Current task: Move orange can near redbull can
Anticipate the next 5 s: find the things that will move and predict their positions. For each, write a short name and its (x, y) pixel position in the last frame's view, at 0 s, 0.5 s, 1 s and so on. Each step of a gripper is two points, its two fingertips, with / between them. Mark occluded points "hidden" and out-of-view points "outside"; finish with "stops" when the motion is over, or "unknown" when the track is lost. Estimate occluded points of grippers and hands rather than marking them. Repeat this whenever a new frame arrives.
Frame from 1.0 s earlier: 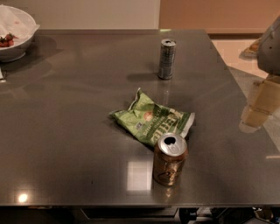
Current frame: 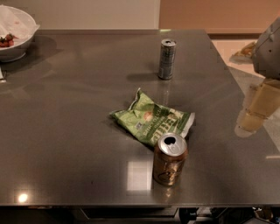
orange can: (170, 159) (170, 159) (170, 159) (170, 159) (170, 159) (170, 158) (169, 156) (175, 132) (182, 101) (186, 81) (184, 68)
robot gripper: (230, 59)/(240, 133) (205, 73)/(226, 151) (178, 90)/(207, 171) (164, 104)/(196, 185) (157, 113)/(192, 196) (153, 127)/(179, 188) (154, 137)/(168, 170) (162, 112)/(172, 142) (170, 84)/(178, 108) (177, 61)/(180, 86) (178, 48)/(177, 70)

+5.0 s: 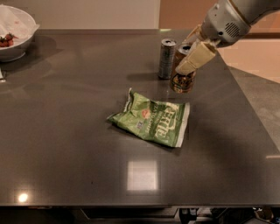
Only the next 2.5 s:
robot gripper: (178, 48)/(177, 70) (179, 51)/(176, 70) (179, 53)/(175, 69) stops

